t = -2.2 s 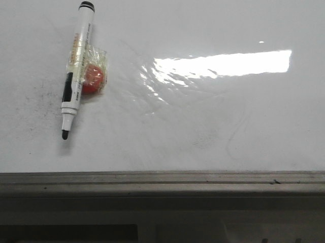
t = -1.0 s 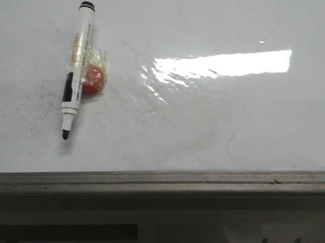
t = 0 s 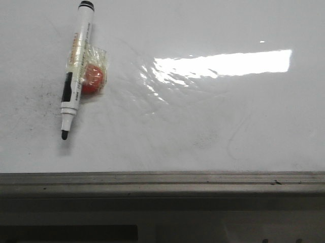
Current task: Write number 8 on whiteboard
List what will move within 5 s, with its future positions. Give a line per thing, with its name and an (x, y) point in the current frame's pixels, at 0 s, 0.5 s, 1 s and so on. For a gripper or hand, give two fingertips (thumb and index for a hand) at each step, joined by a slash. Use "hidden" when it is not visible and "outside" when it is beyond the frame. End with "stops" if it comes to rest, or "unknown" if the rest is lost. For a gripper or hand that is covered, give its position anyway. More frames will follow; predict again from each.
white marker with taped red magnet: (78, 70) (78, 70) (78, 70) (78, 70) (78, 70) (78, 70) (79, 70) (86, 66) (97, 59) (111, 50) (114, 43)
left gripper: outside outside outside outside outside outside (94, 81)/(71, 79) (94, 87)/(74, 81) (93, 92)/(78, 81) (94, 88)/(83, 67) (100, 81)/(90, 55)

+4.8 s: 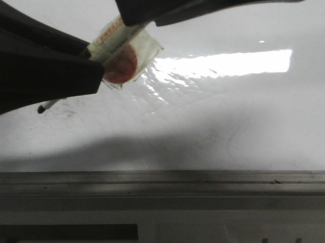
white marker with taped red magnet: (113, 43) (116, 44) (120, 40) (124, 31) (128, 28) (145, 10) (158, 5) (167, 6) (176, 6) (185, 6) (178, 2)
left gripper: (101, 79)/(89, 55) (100, 83)/(90, 56) (101, 78)/(92, 50) (102, 68)/(94, 38) (104, 76)/(84, 20) outside outside outside outside outside outside
right gripper: (122, 14)/(155, 19) outside outside (147, 4)/(170, 10) (150, 5)/(172, 11) outside outside outside outside outside outside

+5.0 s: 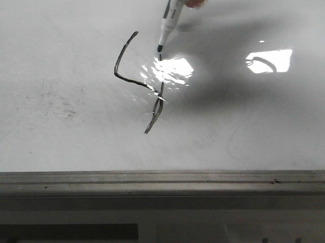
white marker with taped red magnet: (178, 2) (120, 2) (82, 3) (75, 6) (73, 10) (74, 13) (72, 23) (51, 66) (53, 84) (57, 91) (58, 92)
left gripper: outside outside (67, 21)/(33, 13) (77, 37)/(42, 28) (89, 57)/(53, 46) (93, 59)/(59, 49) (88, 59)/(58, 54) (65, 94)/(39, 95) (66, 110)/(27, 72) (70, 116)/(21, 50) outside

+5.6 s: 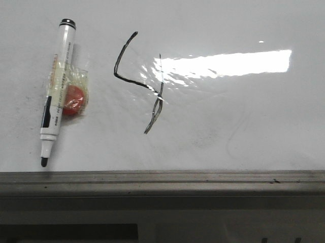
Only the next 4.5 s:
black whiteboard eraser: hidden hidden (196, 44) (167, 25) (216, 110) (179, 100) hidden hidden hidden hidden
human hand: outside outside (186, 11)/(184, 32) (152, 1)/(148, 10) (197, 80)/(213, 100) (168, 68)/(176, 88) outside outside outside outside

